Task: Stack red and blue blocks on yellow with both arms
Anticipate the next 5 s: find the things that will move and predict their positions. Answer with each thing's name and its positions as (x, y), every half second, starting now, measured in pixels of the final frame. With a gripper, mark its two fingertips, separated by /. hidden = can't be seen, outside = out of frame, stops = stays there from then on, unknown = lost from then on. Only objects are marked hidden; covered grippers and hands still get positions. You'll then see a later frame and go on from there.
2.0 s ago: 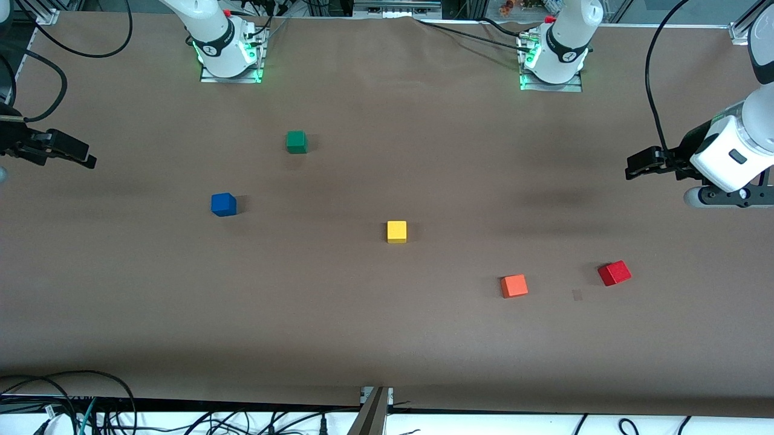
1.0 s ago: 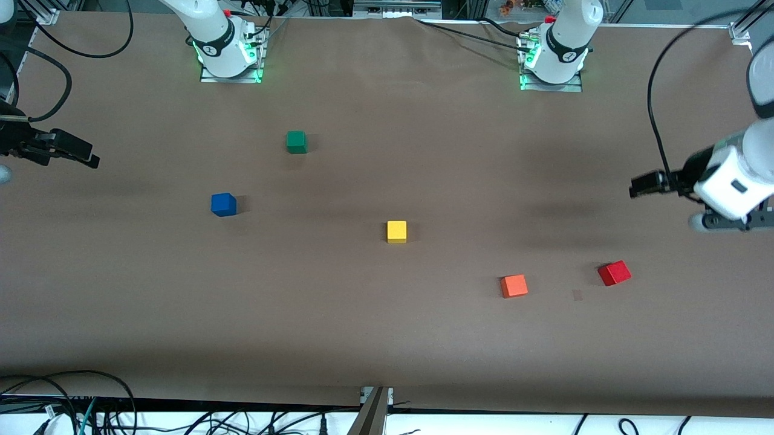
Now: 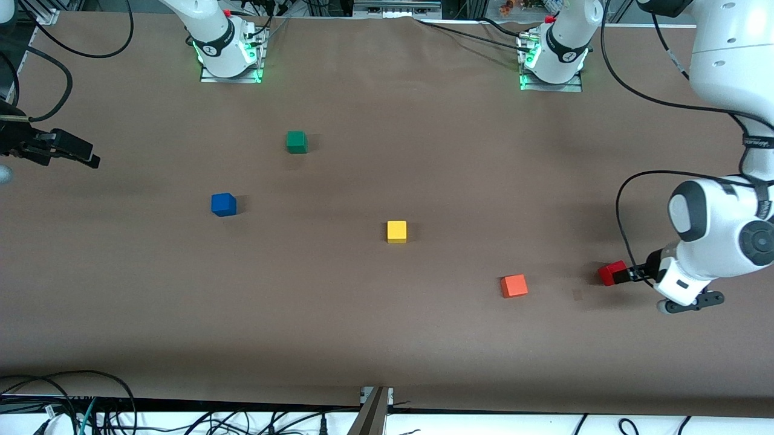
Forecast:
red block: (614, 273) (614, 273) (613, 273) (585, 276) (542, 270) (455, 241) (413, 227) (402, 226) stops
robot's left gripper: (614, 279)/(647, 273) (603, 280)/(633, 273) (603, 276)/(625, 270) (602, 282)/(620, 279) (528, 270)/(550, 271) (432, 234)/(453, 235) (395, 221)/(415, 223) (389, 225)/(408, 225) stops
robot's right gripper: (50, 161)/(96, 164) (50, 161)/(96, 164) (50, 161)/(96, 164) (51, 161)/(96, 164) (59, 162)/(106, 163) (71, 170)/(117, 172) (76, 177)/(121, 176) (94, 187)/(137, 185) (134, 203)/(173, 200) (180, 211)/(213, 207) (195, 208)/(227, 204)

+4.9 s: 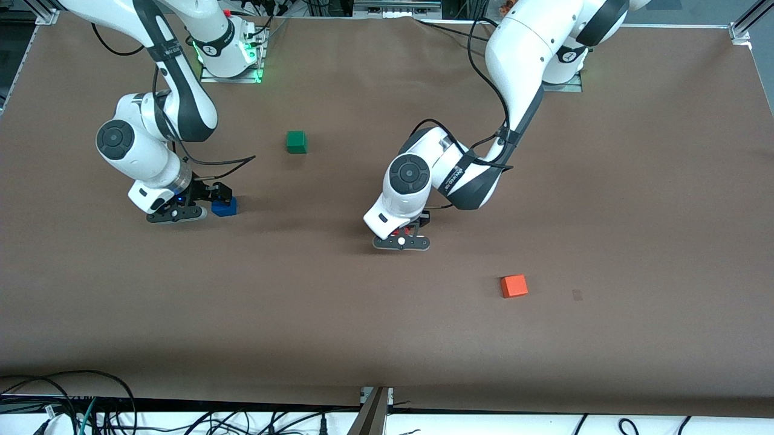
blue block: (224, 204) (224, 204) (224, 205) (234, 213) (255, 219) (350, 215) hidden hidden hidden hidden hidden
robot's left gripper: (387, 224)/(407, 225) (381, 226)/(412, 226) (440, 255)/(479, 249) (588, 249)/(632, 242) (642, 222)/(689, 215) (651, 202)/(698, 198) (640, 170)/(688, 167) (634, 167)/(679, 164) stops
robot's right gripper: (195, 207)/(227, 204) (207, 210)/(236, 206) (215, 210)/(233, 208) (208, 213)/(226, 211) (245, 224)/(266, 223) (344, 215)/(365, 217) (377, 212)/(398, 213) (387, 219)/(408, 219) (388, 221)/(408, 221) (387, 222)/(409, 223) (380, 224)/(412, 224)

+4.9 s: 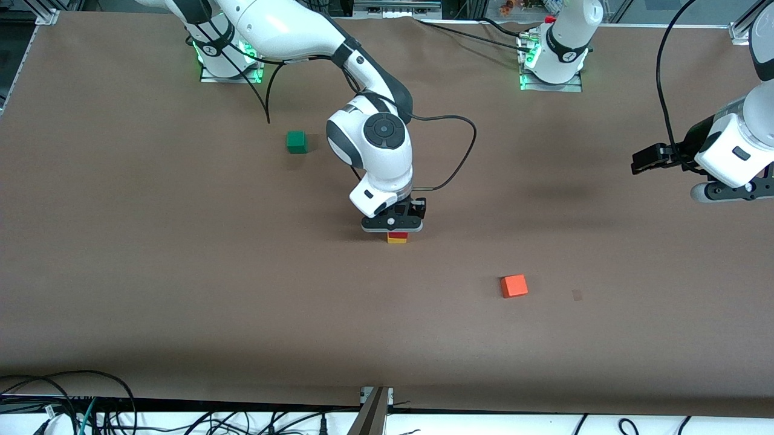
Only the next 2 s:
robot's right gripper: (383, 224)/(410, 224) (360, 224)/(398, 227) (237, 222)/(276, 234) (147, 187)/(186, 197) (105, 158)/(145, 164)

